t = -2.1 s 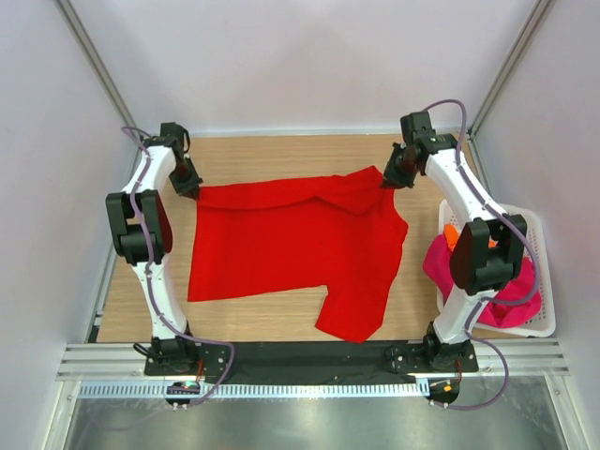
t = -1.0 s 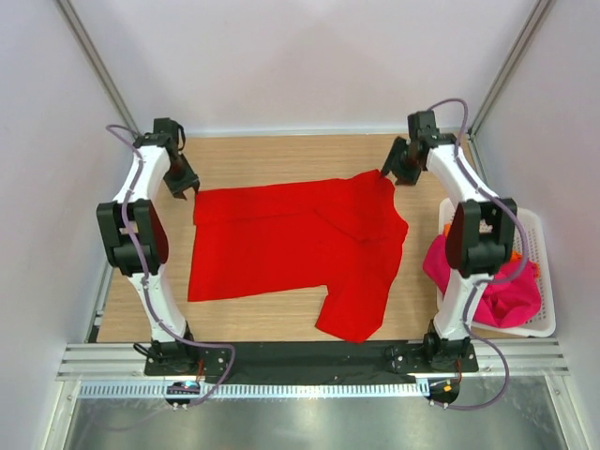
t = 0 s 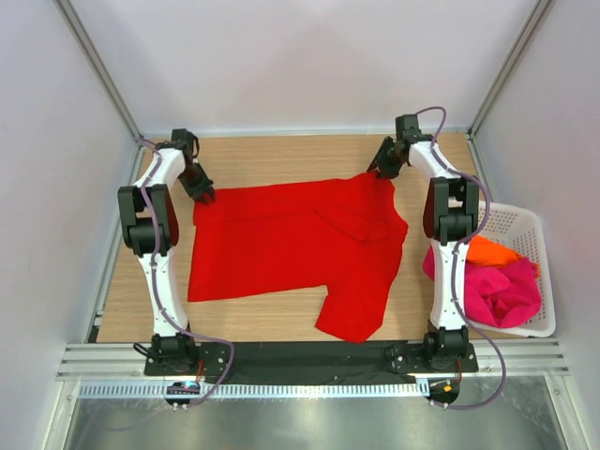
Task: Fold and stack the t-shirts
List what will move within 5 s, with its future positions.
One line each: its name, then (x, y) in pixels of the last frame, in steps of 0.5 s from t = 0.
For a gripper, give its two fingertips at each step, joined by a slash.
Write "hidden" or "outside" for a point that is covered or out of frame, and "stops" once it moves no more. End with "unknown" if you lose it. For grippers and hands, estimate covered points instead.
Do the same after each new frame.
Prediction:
red t-shirt: (305, 247) (306, 247) (307, 246) (310, 238) (308, 232) stops
robot's left gripper: (209, 203)/(213, 200) (208, 205)/(212, 203) (204, 202)/(209, 199) (208, 193)/(213, 190) (199, 192)/(207, 187) (234, 229)/(242, 226) (237, 230)/(244, 227) stops
robot's right gripper: (368, 171)/(376, 176) (381, 174)/(381, 174) (382, 170)/(382, 170) (376, 157)/(376, 157) (385, 148)/(399, 155) (351, 212)/(367, 213) (353, 216)/(364, 213) (362, 203)/(362, 203) (364, 171)/(374, 170) (359, 185)/(373, 188) (362, 192)/(366, 193)

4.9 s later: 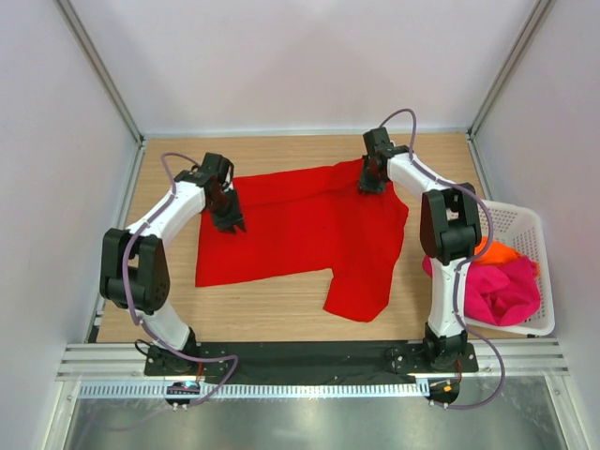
robot's left gripper: (238, 232)/(244, 230) (237, 232)/(243, 229) (236, 232)/(243, 230) (236, 232)/(243, 230) (236, 232)/(242, 230) (236, 233)/(242, 230) (235, 231)/(242, 228) (225, 201)/(231, 198) (226, 200)/(231, 196) (222, 196)/(225, 191) (221, 195)/(225, 189)
robot's right gripper: (362, 193)/(366, 194) (362, 190)/(368, 191) (362, 185)/(365, 185) (362, 186)/(362, 186) (359, 199)/(359, 199) (359, 217)/(359, 217) (354, 223)/(358, 226) (364, 159)/(378, 166) (364, 158)/(377, 164) (377, 159)/(377, 160) (378, 147)/(382, 150)

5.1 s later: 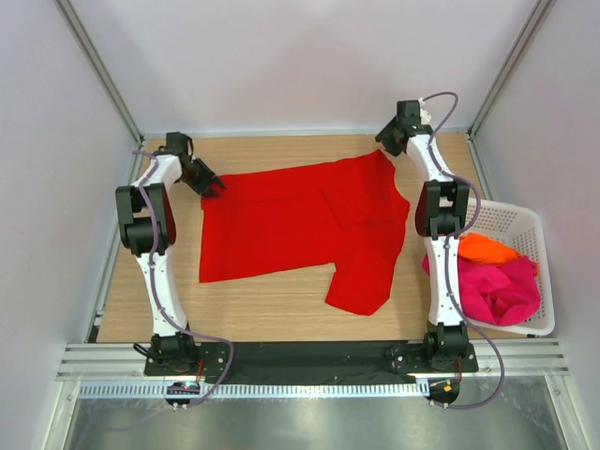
robot's left gripper: (220, 194)/(225, 188) (197, 208)/(203, 202) (196, 282)/(204, 275) (197, 283)/(205, 276) (202, 279)/(203, 278) (203, 278)/(203, 278) (204, 278)/(204, 278) (204, 277)/(204, 277) stops
robot's right gripper: (378, 141)/(386, 149) (397, 153)/(414, 163) (353, 247)/(370, 249) (369, 270)/(389, 273) (375, 294)/(392, 299) (371, 298)/(377, 301) (336, 245)/(347, 251) (343, 255)/(363, 263) (329, 248)/(351, 255) (329, 253)/(345, 255) (337, 258)/(345, 258)

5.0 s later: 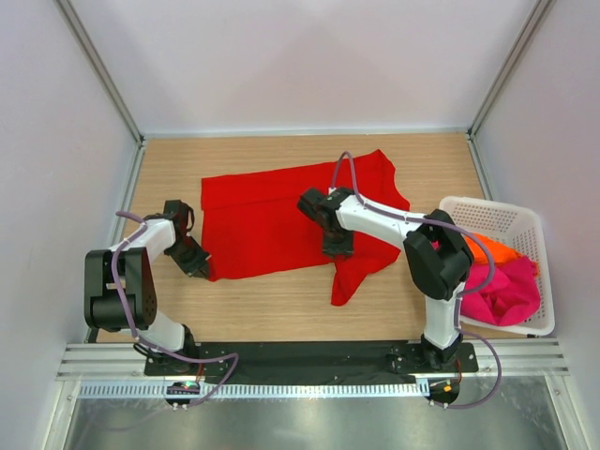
red t-shirt: (307, 220) (307, 221) (308, 227) (308, 215) (306, 204) (305, 201) stops
robot's left gripper: (208, 277)/(208, 277) (208, 277)/(208, 277) (207, 284)/(207, 284) (199, 250)/(199, 250) (201, 235)/(201, 234) (203, 226)/(203, 226) (204, 224)/(204, 224) (203, 221)/(203, 221) (203, 218)/(203, 218) stops
robot's right gripper: (336, 258)/(345, 258) (356, 265)/(356, 265) (396, 288)/(396, 288) (405, 228)/(405, 228) (392, 175)/(392, 175) (386, 153)/(386, 153) (382, 146)/(382, 146) (380, 140)/(380, 140) (381, 133)/(381, 133) (380, 137)/(380, 137) (381, 140)/(381, 141)

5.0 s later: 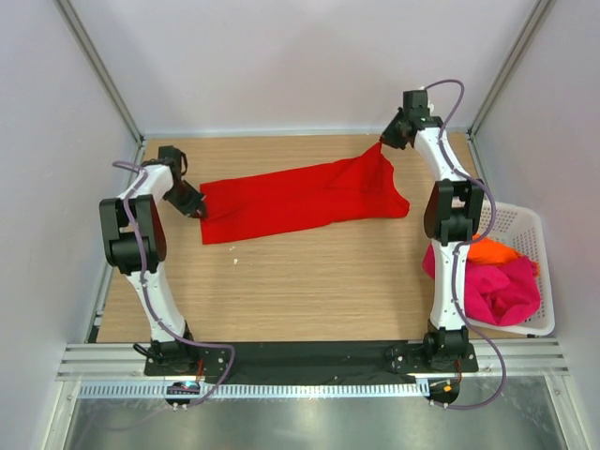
red t-shirt: (303, 197) (303, 197) (303, 197) (303, 198) (302, 209) (301, 223) stops
robot's left gripper: (205, 218)/(206, 216) (186, 207)/(191, 202) (211, 223)/(214, 221) (216, 238)/(217, 237) (209, 251)/(209, 251) (209, 257)/(213, 253) (210, 247)/(213, 244) (211, 244)/(214, 242) (212, 243)/(216, 241) (217, 241)/(221, 238) (256, 235)/(261, 232)
robot's right gripper: (382, 140)/(384, 141) (383, 148)/(394, 158) (376, 186)/(384, 191) (387, 209)/(388, 209) (402, 232)/(403, 233) (383, 202)/(397, 207) (359, 190)/(371, 196) (357, 191)/(364, 195) (359, 194)/(359, 194) (359, 193)/(359, 193) (364, 187)/(377, 198)

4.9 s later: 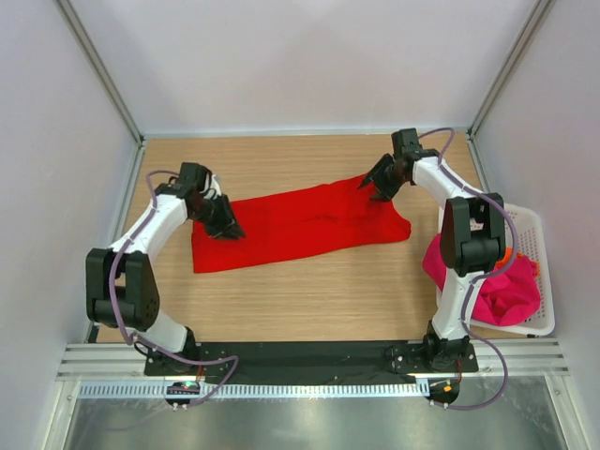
robot's left gripper: (240, 238)/(245, 235) (307, 217)/(311, 217) (324, 227)/(329, 227) (334, 215)/(341, 216) (339, 212)/(346, 214) (359, 203)/(366, 205) (365, 202)/(372, 203) (365, 197)/(368, 198) (366, 205)/(373, 207) (365, 210)/(370, 212) (362, 213)/(369, 215)
robot's right gripper: (360, 189)/(370, 199) (374, 183)/(387, 191) (371, 188)/(379, 192) (375, 182)/(378, 183) (373, 181)/(373, 181) (372, 182)/(372, 182) (372, 181)/(372, 181) (376, 185)/(376, 185) (378, 185)/(378, 185) stops

